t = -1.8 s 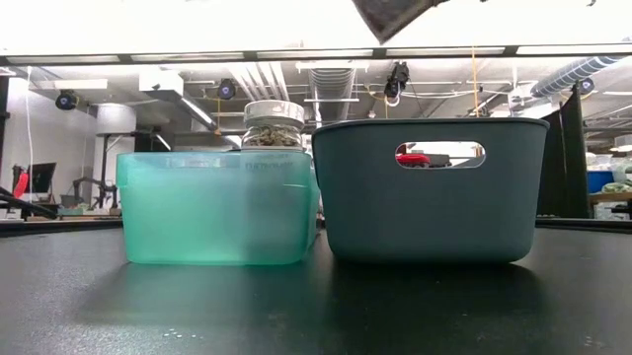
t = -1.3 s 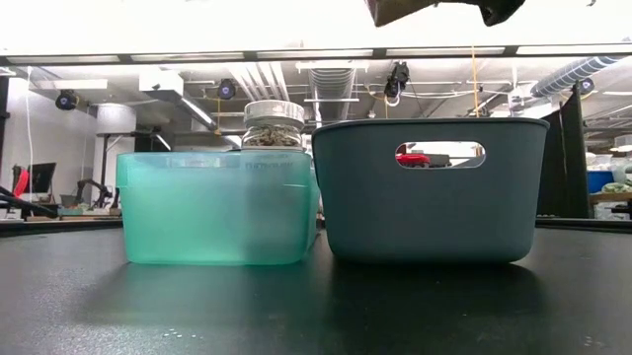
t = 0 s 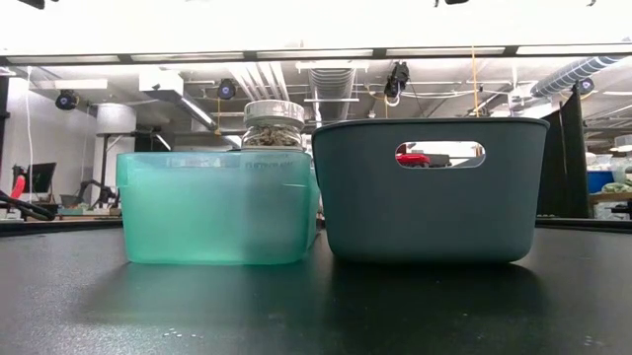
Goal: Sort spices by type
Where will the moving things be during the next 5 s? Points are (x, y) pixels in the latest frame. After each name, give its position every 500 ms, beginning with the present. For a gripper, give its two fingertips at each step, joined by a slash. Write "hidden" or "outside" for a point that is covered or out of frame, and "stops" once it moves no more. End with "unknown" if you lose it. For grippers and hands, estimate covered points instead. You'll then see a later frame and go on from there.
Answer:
smoked paprika tin with red lid: hidden hidden hidden hidden hidden hidden hidden hidden (379, 34) (404, 90) (401, 101)
right gripper: outside outside outside outside outside outside outside outside outside (410, 64)/(406, 77) (411, 77)/(406, 88)

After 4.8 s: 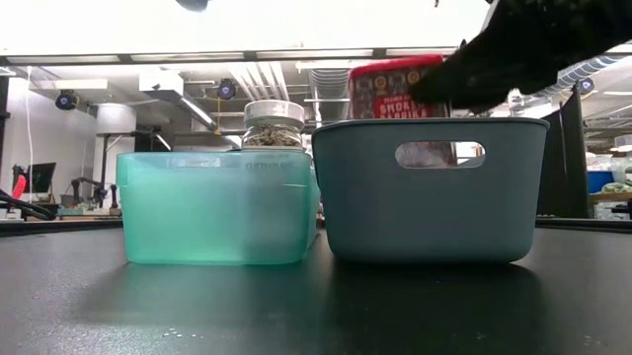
smoked paprika tin with red lid: (402, 117) (399, 76) (395, 57) (391, 37) (387, 18) (390, 20) (393, 22) (408, 41) (419, 86) (418, 140) (417, 180)
right gripper: (410, 93)/(405, 103) (412, 53)/(408, 67) outside outside outside outside outside outside (434, 54)/(423, 64) (435, 109)/(423, 114) (435, 150)/(422, 152)

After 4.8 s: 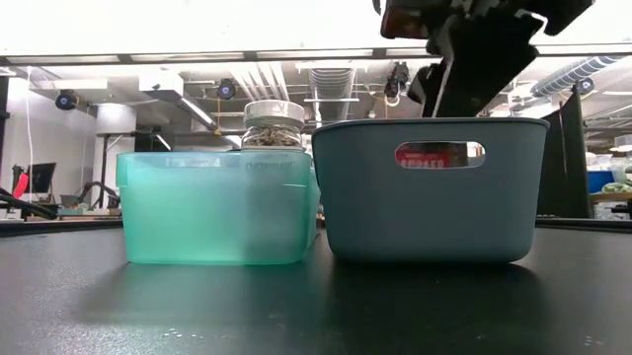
smoked paprika tin with red lid: (418, 168) (415, 190) (414, 196) stops
left gripper: outside outside outside outside outside outside outside outside (158, 58)/(140, 46) (164, 75)/(145, 64) (167, 84)/(134, 66)
right gripper: (436, 138)/(423, 141) (432, 161)/(419, 163) (435, 170)/(416, 167) (423, 140)/(410, 136) outside outside outside outside (498, 4)/(513, 4) (502, 13)/(513, 5) (505, 47)/(549, 29)

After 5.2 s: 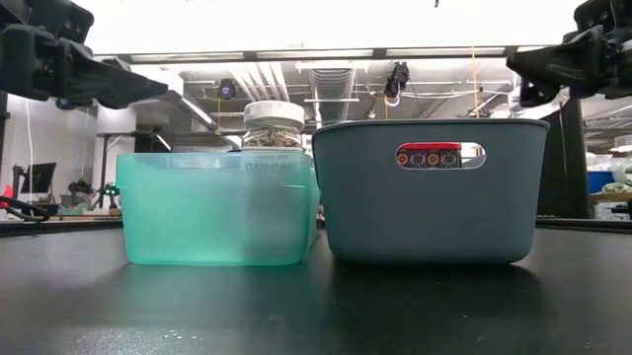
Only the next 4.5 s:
right gripper: (507, 61)/(564, 38) (513, 72)/(561, 43) (512, 75)/(559, 47) stops

